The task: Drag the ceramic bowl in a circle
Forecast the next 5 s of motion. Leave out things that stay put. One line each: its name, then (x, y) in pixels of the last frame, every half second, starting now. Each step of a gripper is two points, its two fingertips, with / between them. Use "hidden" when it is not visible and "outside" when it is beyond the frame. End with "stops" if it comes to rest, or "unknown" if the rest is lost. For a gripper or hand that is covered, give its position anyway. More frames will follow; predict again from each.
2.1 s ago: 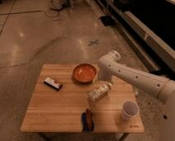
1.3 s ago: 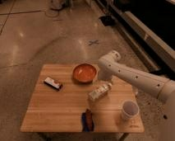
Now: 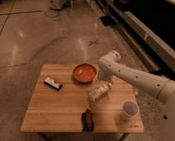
orange ceramic bowl: (85, 73) (85, 73) (85, 73) (85, 74) (86, 74) (89, 75) (91, 78) (88, 83) (79, 87) (71, 85) (68, 79)
black and white snack bar: (53, 84) (53, 84) (53, 84) (53, 84) (53, 84) (53, 84) (53, 84) (53, 84) (53, 84) (52, 83) (48, 82)
robot's right gripper: (109, 84)/(92, 84) (105, 81)/(89, 81) (103, 77)/(87, 77) (103, 76)/(88, 76) (98, 78)/(92, 78) (98, 77)/(97, 77) (102, 79)/(101, 79) (99, 83)/(98, 83) (89, 85)/(88, 86) (81, 81)/(80, 82) (78, 75)/(77, 75)

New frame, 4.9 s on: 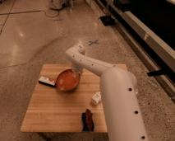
orange ceramic bowl: (68, 80) (73, 72) (83, 68) (91, 68) (95, 71) (92, 77) (87, 84) (80, 85) (75, 82) (74, 78) (79, 75)
robot's right gripper: (78, 76)/(77, 76) (83, 69)/(82, 69) (93, 66)/(92, 67) (102, 68)/(101, 69) (106, 72)/(105, 72) (104, 77)/(103, 77) (98, 81)/(97, 81) (90, 81)/(89, 81) (84, 78)/(83, 78) (84, 73)/(84, 73) (92, 70)/(91, 70)

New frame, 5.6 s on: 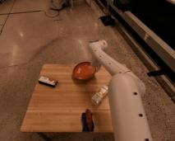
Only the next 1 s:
robot's right gripper: (98, 72)/(89, 72) (103, 73)/(88, 72) (102, 73)/(88, 72)

